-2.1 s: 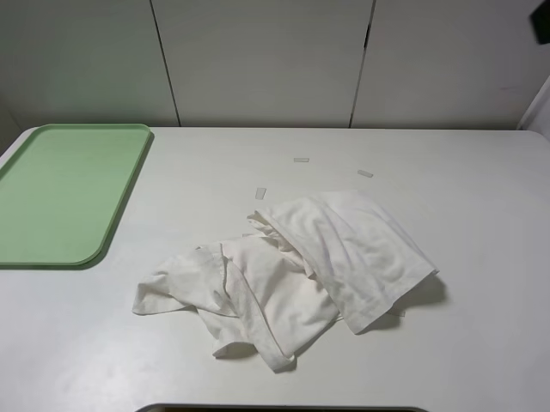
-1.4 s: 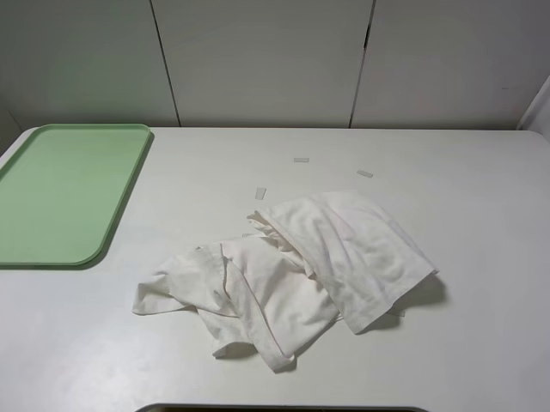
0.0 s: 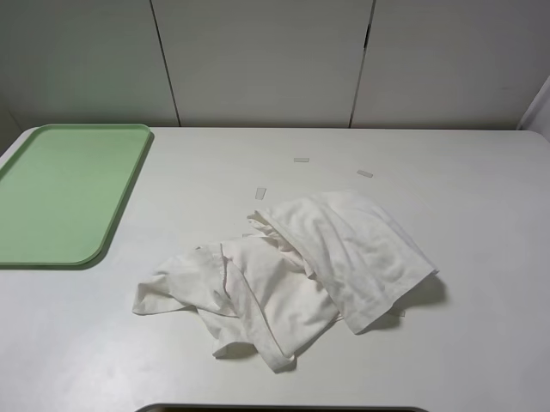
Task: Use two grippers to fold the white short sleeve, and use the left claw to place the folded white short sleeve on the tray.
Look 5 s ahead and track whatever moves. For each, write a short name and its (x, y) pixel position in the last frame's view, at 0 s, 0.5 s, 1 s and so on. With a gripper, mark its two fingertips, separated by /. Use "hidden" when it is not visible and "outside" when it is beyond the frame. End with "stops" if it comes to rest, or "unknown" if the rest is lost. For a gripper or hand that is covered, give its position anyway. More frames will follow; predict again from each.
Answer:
left gripper: outside outside outside outside outside outside outside outside (14, 264)/(0, 296) (75, 249)/(41, 279) (164, 241)/(109, 266)

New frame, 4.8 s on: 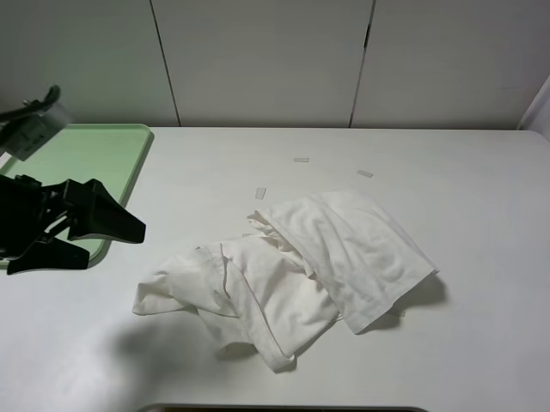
white short-sleeve shirt: (297, 273) (297, 273) (297, 273) (297, 273) (300, 273) (302, 274) (298, 276) (272, 272) (235, 265) (230, 257) (253, 251)
left gripper: (143, 233)/(88, 259) (200, 262)/(146, 283) (228, 289)/(174, 307) (228, 287)/(175, 304) (243, 286)/(191, 306) (248, 293)/(205, 311) (223, 304)/(208, 311) (191, 288)/(185, 291) (155, 259)/(149, 262) (161, 227)/(154, 230) (204, 210)/(197, 214)

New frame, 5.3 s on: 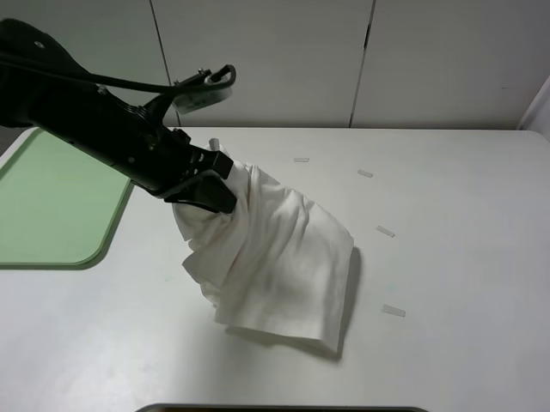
white short-sleeve shirt: (271, 249) (294, 267) (312, 269) (332, 275) (339, 276) (343, 276) (346, 273) (347, 270) (346, 270) (348, 274) (350, 278)
left gripper: (233, 207)/(227, 211) (280, 237)/(275, 240) (312, 234)/(307, 239) (342, 248)/(337, 251) (366, 266)/(356, 269) (401, 282)/(371, 286) (405, 241)/(355, 249) (346, 188)/(302, 198) (307, 214)/(278, 224) (328, 233)/(305, 242) (349, 252)/(332, 260)

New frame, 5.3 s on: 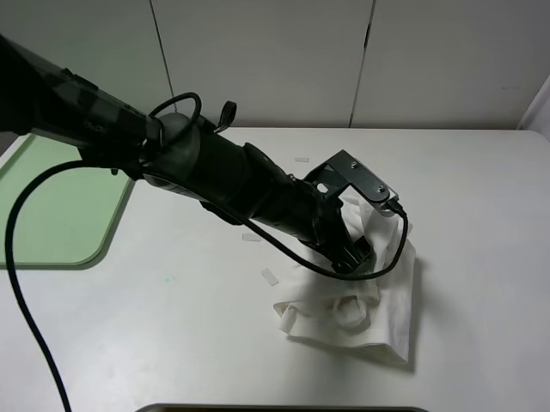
white short-sleeve shirt: (352, 281) (354, 274) (355, 272) (355, 272) (355, 272) (347, 270) (308, 260) (268, 250) (180, 222) (99, 203) (56, 193)
left gripper: (363, 264)/(349, 271) (354, 184)/(324, 191) (308, 182)/(271, 201) (304, 213)/(266, 233) (318, 239)/(280, 257) (330, 244)/(291, 255) (287, 235)/(265, 243) (245, 227)/(238, 231) (163, 202)/(156, 204) (90, 187)/(82, 190) (49, 176)/(40, 180)

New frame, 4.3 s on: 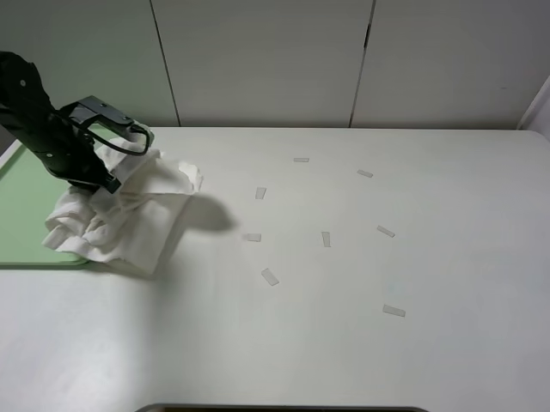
white short-sleeve shirt: (120, 207) (62, 196) (47, 190) (40, 193) stops
left gripper: (111, 191)/(103, 193) (54, 181)/(46, 184) (43, 168)/(33, 176) (45, 160)/(31, 178) (41, 139)/(33, 160) (27, 104)/(18, 125) (14, 69)/(2, 90) outside outside outside outside

